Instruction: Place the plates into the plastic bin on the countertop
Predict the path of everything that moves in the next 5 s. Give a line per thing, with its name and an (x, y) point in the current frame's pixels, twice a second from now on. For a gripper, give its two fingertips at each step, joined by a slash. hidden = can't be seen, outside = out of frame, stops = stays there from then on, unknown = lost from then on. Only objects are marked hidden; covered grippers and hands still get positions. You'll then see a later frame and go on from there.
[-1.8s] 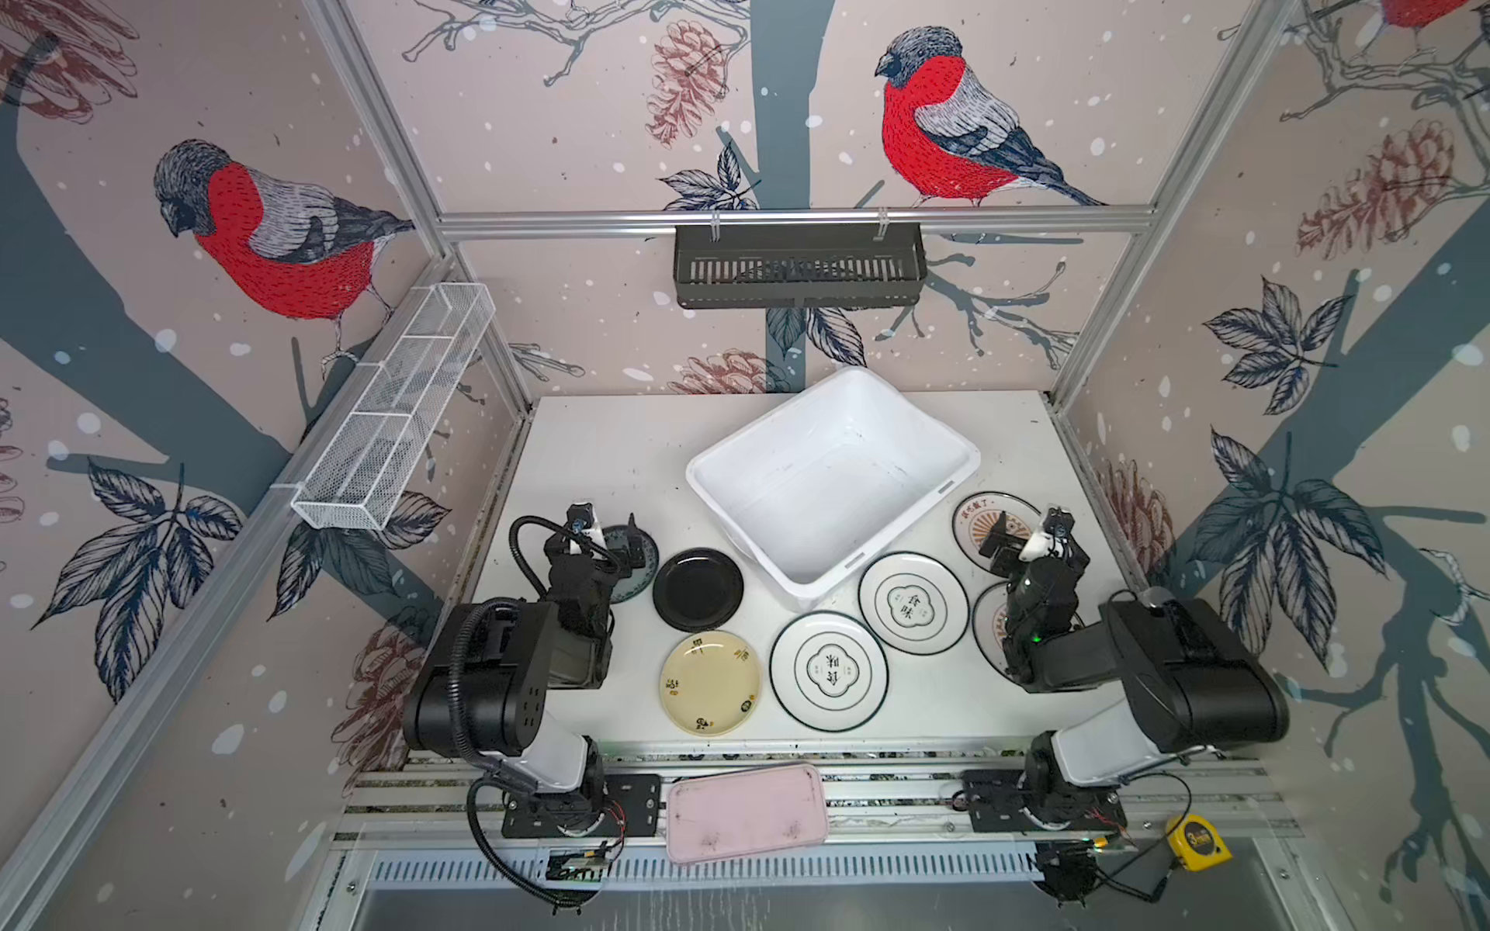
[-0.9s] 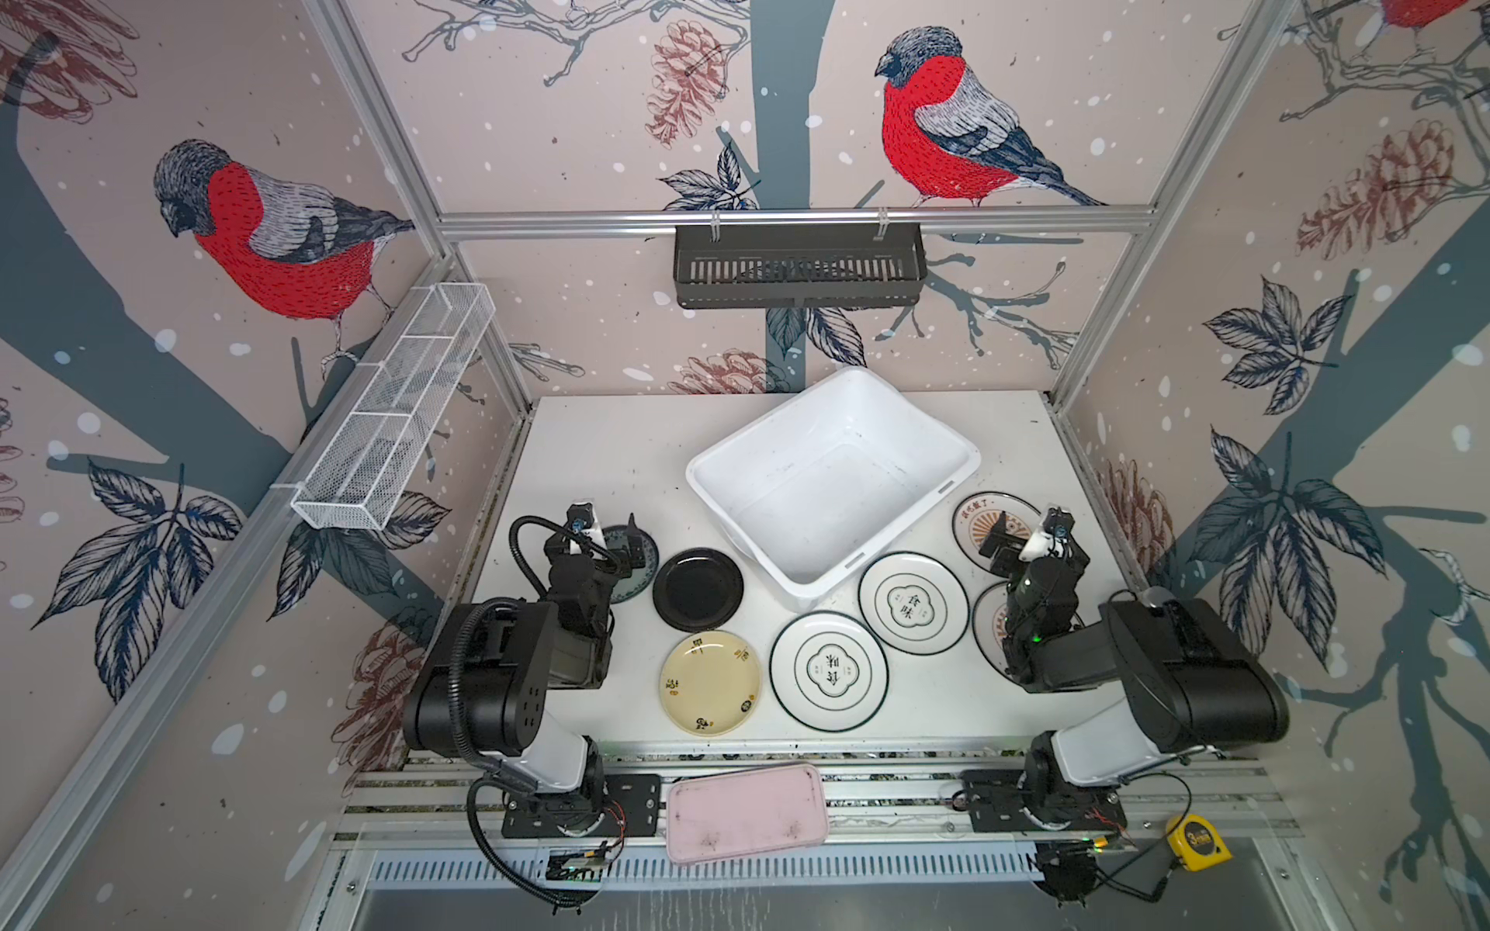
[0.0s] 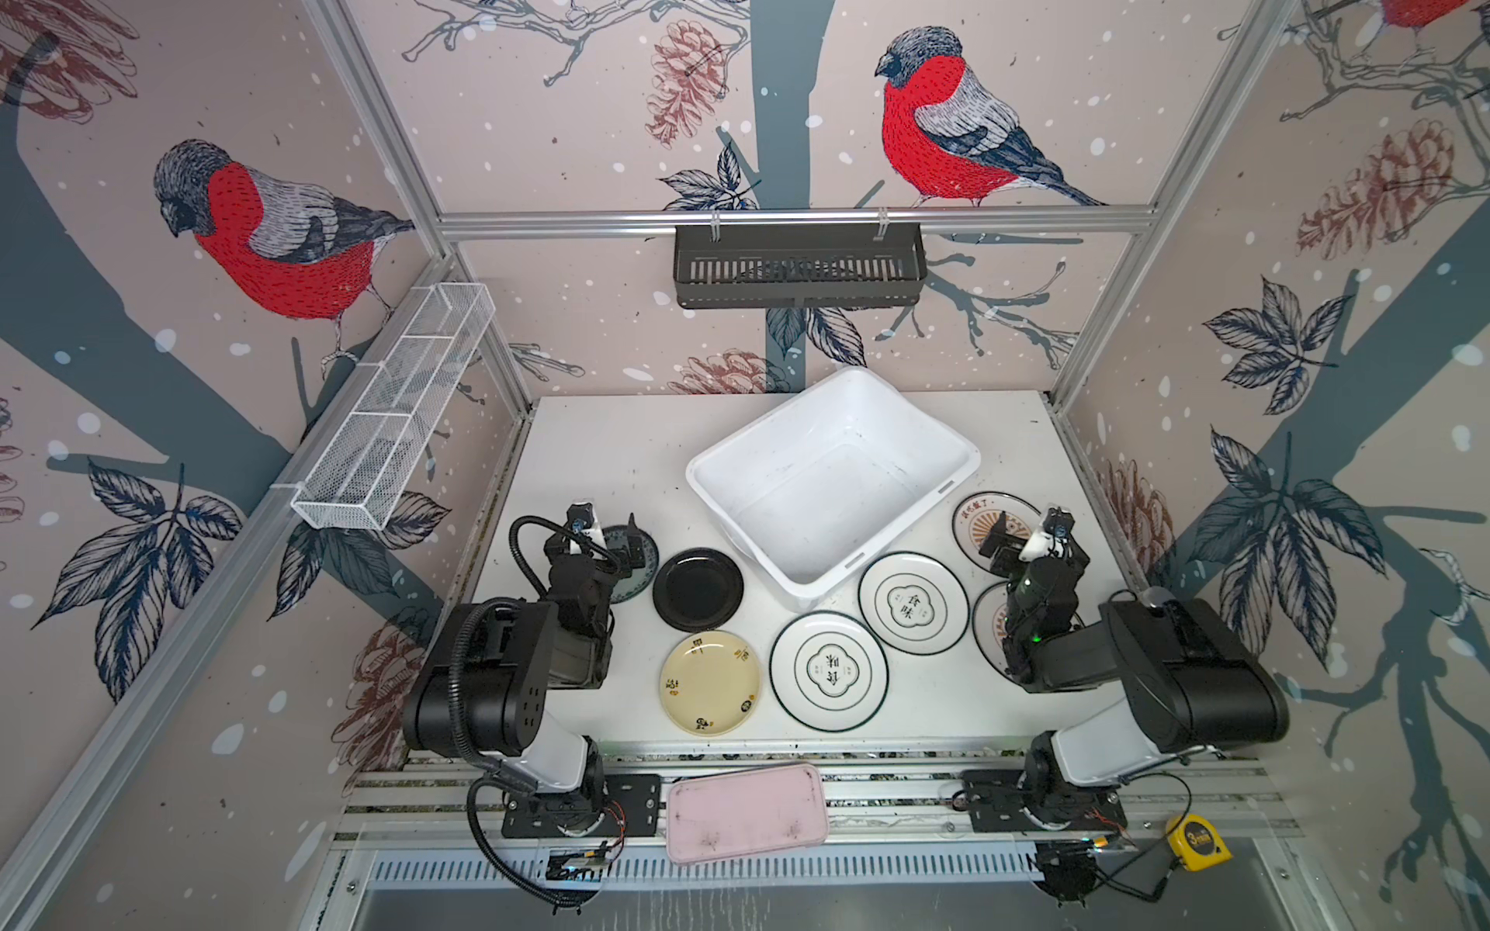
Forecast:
robot's left gripper: (575, 521)/(631, 517) (575, 521)/(631, 517) (567, 504)/(626, 501) (572, 500)/(630, 502) (577, 490)/(635, 494) (591, 472)/(647, 479) (603, 472)/(657, 481) (610, 468)/(662, 477) (612, 470)/(664, 479) stops
robot's right gripper: (1004, 515)/(1063, 534) (1004, 515)/(1063, 534) (1004, 515)/(1063, 534) (1005, 509)/(1065, 528) (1025, 453)/(1080, 483) (1055, 486)/(1095, 524) (1046, 516)/(1078, 549) (1039, 530)/(1063, 556) (1039, 537)/(1056, 555) stops

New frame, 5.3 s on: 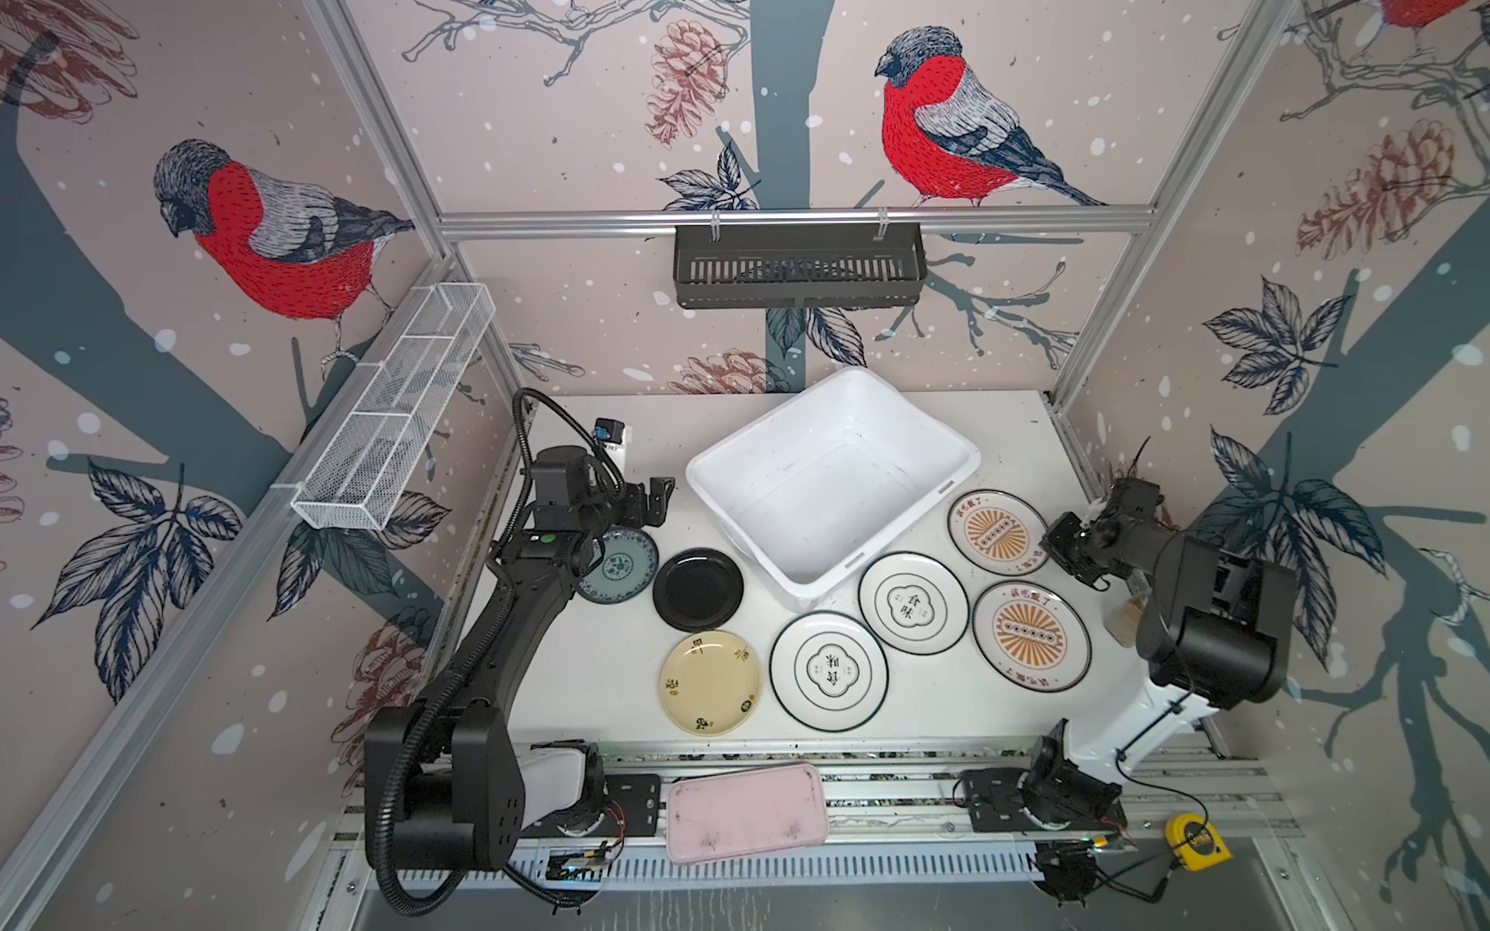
small orange sunburst plate: (999, 533) (999, 532) (995, 529) (995, 524) (999, 519) (999, 517) (1003, 510) (1020, 497) (1051, 478) (1074, 470) (1058, 449)
robot's right gripper: (1041, 543)/(1049, 550) (1043, 543)/(1049, 549) (1032, 541)/(1042, 551) (1033, 540)/(1037, 545) (1037, 541)/(1045, 550) (1037, 539)/(1040, 544) (1039, 533)/(1041, 536) (1062, 510)/(1063, 512) (1097, 492)/(1099, 494) (1124, 491)/(1126, 492) (1121, 466)/(1123, 468)

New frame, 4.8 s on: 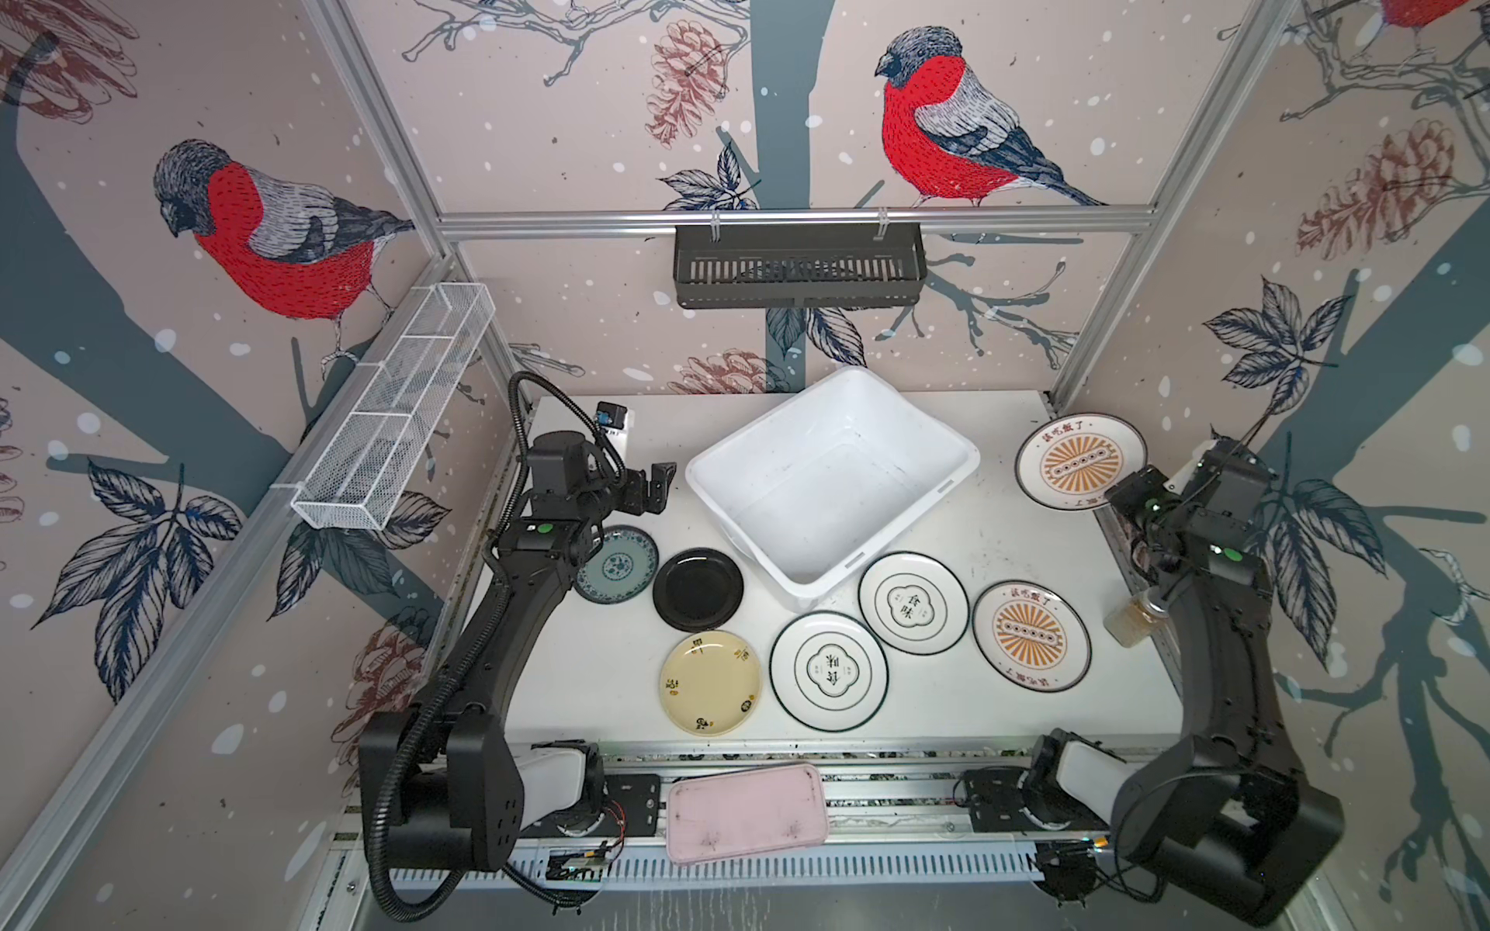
small orange sunburst plate: (1080, 461) (1012, 424) (882, 435) (806, 476) (786, 504) (780, 514) stops
robot's right gripper: (1127, 480)/(1128, 482) (1076, 435)/(1078, 436) (930, 432)/(931, 432) (844, 467)/(845, 467) (819, 487)/(821, 487) (817, 495)/(819, 495) (821, 501)/(826, 502) (818, 497)/(828, 499) (819, 479)/(837, 483) (863, 423)/(888, 426) (974, 534)/(1006, 553)

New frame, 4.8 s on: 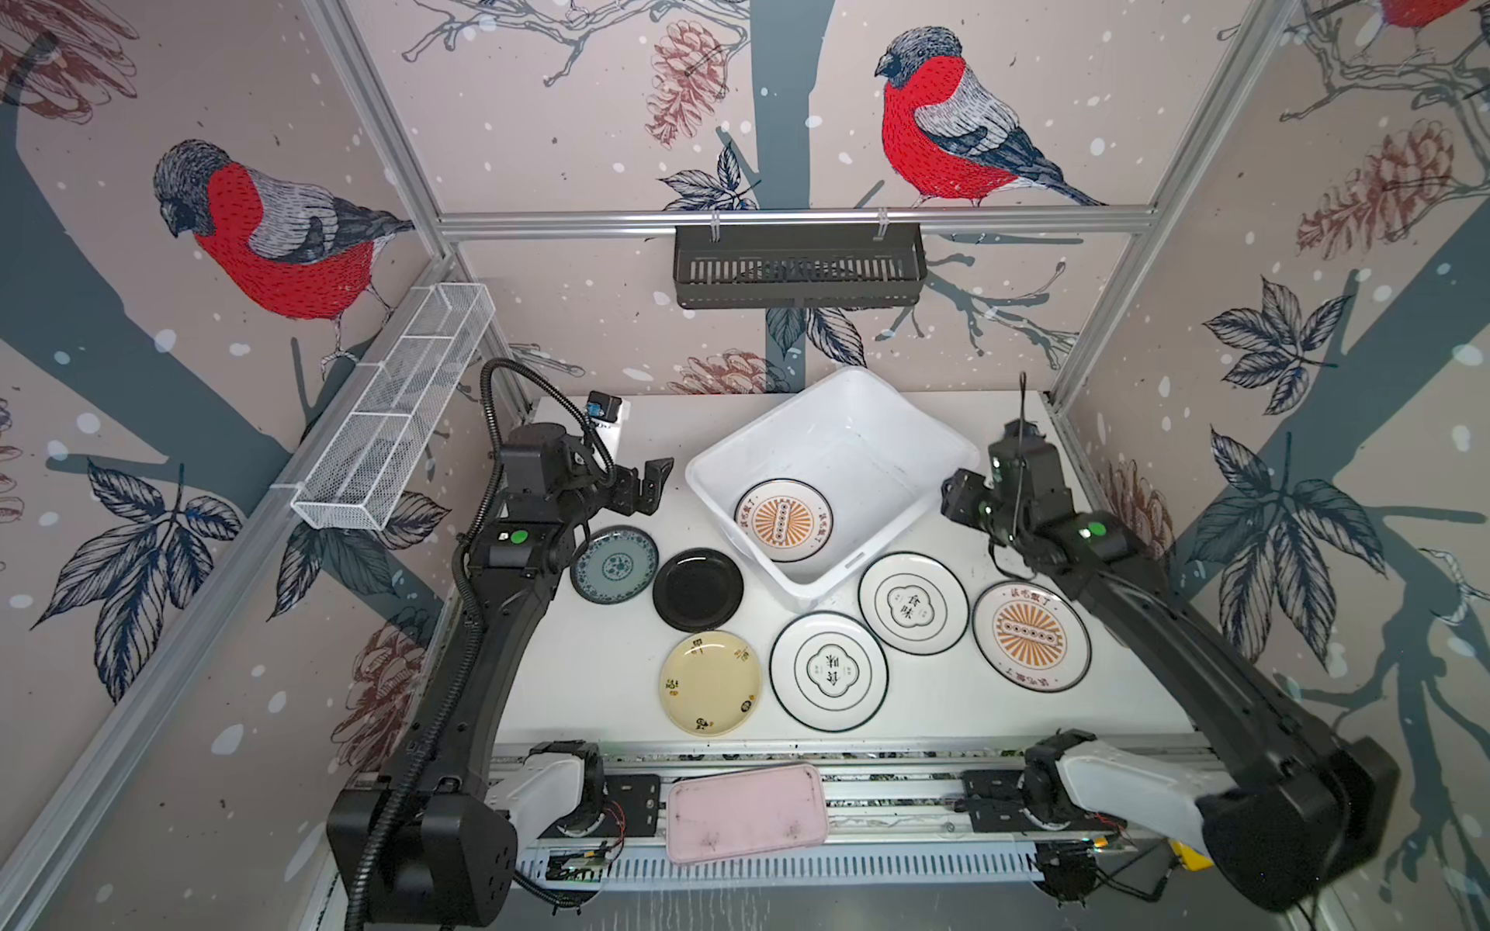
orange sunburst plate: (1031, 635) (1031, 635) (1031, 635) (1031, 635) (1031, 635) (1031, 635) (1029, 631) (1026, 616) (1022, 600) (1018, 585) (1013, 569)
robot's left gripper: (617, 443)/(671, 462) (616, 449)/(670, 471) (626, 456)/(679, 478) (647, 446)/(697, 469) (655, 447)/(704, 469) (659, 437)/(708, 460) (661, 436)/(710, 460) (667, 438)/(715, 462) (671, 442)/(719, 466) (677, 447)/(724, 472) (677, 453)/(724, 478)
robot's right gripper: (944, 484)/(975, 496) (992, 574)/(1025, 599) (1010, 588)/(1051, 625) (1007, 581)/(1055, 629) (1024, 601)/(1066, 657) (1024, 634)/(1061, 693) (1014, 635)/(1047, 694) (1014, 617)/(1041, 675) (1017, 603)/(1037, 654) (1012, 593)/(1027, 632) (1010, 586)/(1021, 617)

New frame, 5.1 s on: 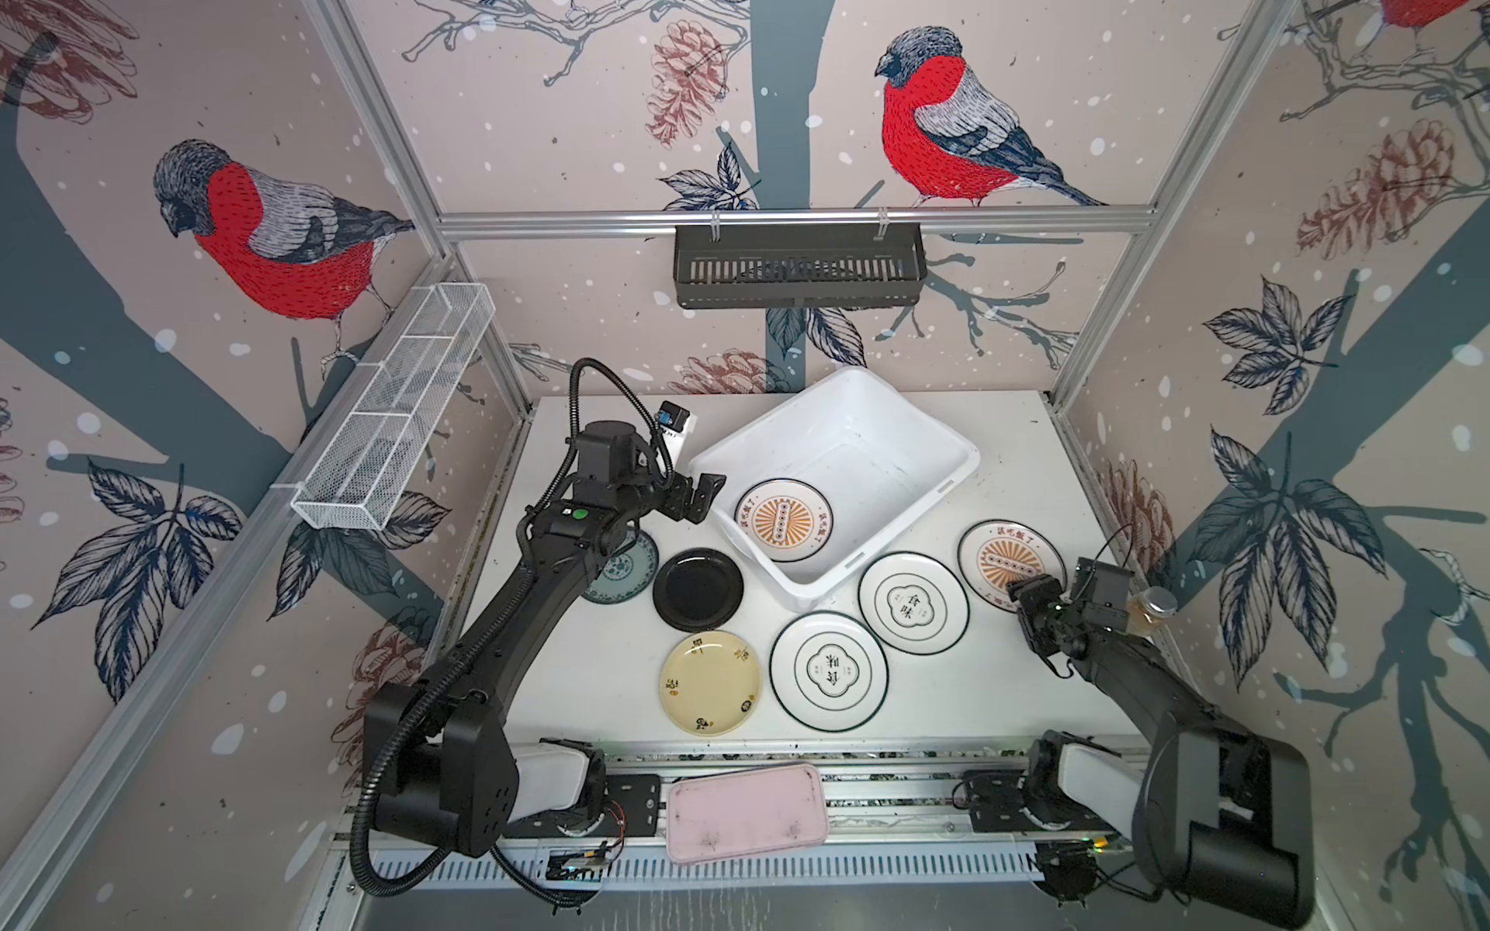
orange sunburst plate: (1013, 568) (1008, 559) (1005, 550) (1003, 545) (998, 539) (1011, 525) (1040, 511) (1073, 491) (1059, 455) (997, 422) (902, 428)
robot's left gripper: (677, 454)/(724, 480) (678, 458)/(725, 484) (681, 456)/(727, 482) (681, 455)/(728, 481) (681, 453)/(728, 480) (678, 451)/(726, 478) (678, 450)/(726, 477) (677, 450)/(725, 477) (676, 443)/(724, 471) (678, 419)/(728, 450) (676, 408)/(727, 439)
robot's right gripper: (1010, 585)/(1021, 616) (1012, 585)/(1018, 607) (1012, 581)/(1016, 596) (1013, 585)/(1015, 594) (1016, 579)/(1017, 583) (1031, 562)/(1032, 564) (1066, 548)/(1067, 549) (1097, 528)/(1098, 530) (1107, 499)/(1108, 501) (1038, 452)/(1039, 454) (946, 444)/(947, 445)

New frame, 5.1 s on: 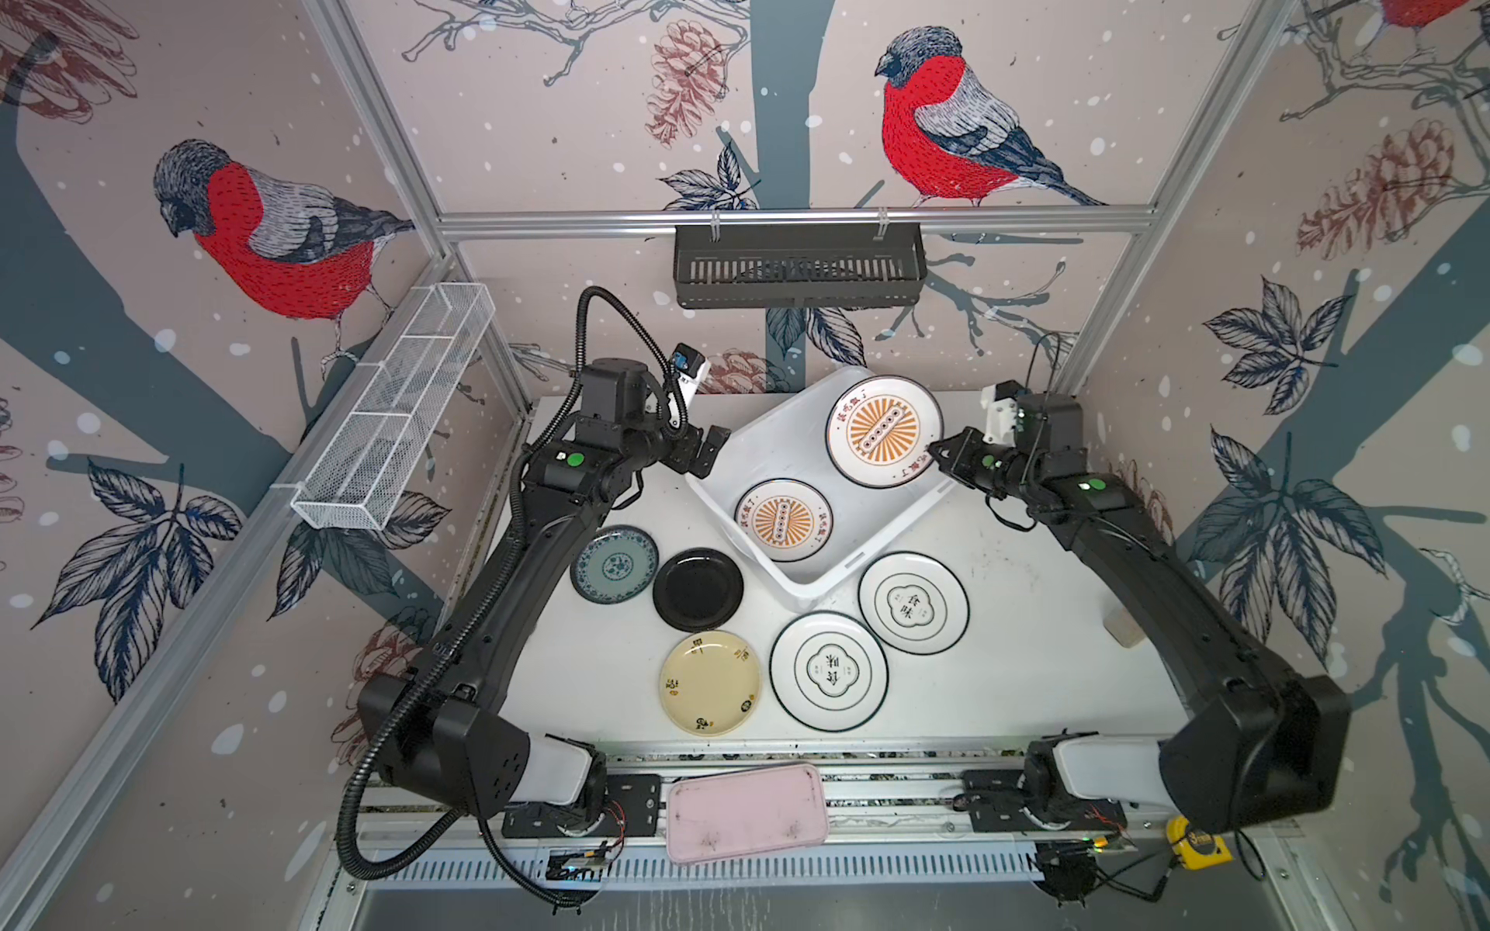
orange sunburst plate: (885, 431) (847, 445) (819, 469) (794, 495) (791, 504) (789, 509) stops
robot's left gripper: (676, 403)/(728, 434) (672, 397)/(723, 429) (655, 414)/(709, 444) (643, 393)/(700, 421) (642, 388)/(700, 414) (653, 384)/(708, 409) (655, 390)/(710, 414) (656, 395)/(711, 419) (665, 395)/(719, 420) (688, 395)/(740, 423) (705, 397)/(755, 426)
robot's right gripper: (931, 447)/(933, 448) (891, 445)/(892, 446) (863, 463)/(864, 463) (833, 478)/(834, 479) (828, 491)/(830, 491) (832, 497)/(837, 498) (829, 490)/(837, 492) (846, 445)/(858, 447) (924, 426)/(938, 431) (983, 490)/(1001, 498) (980, 568)/(994, 579)

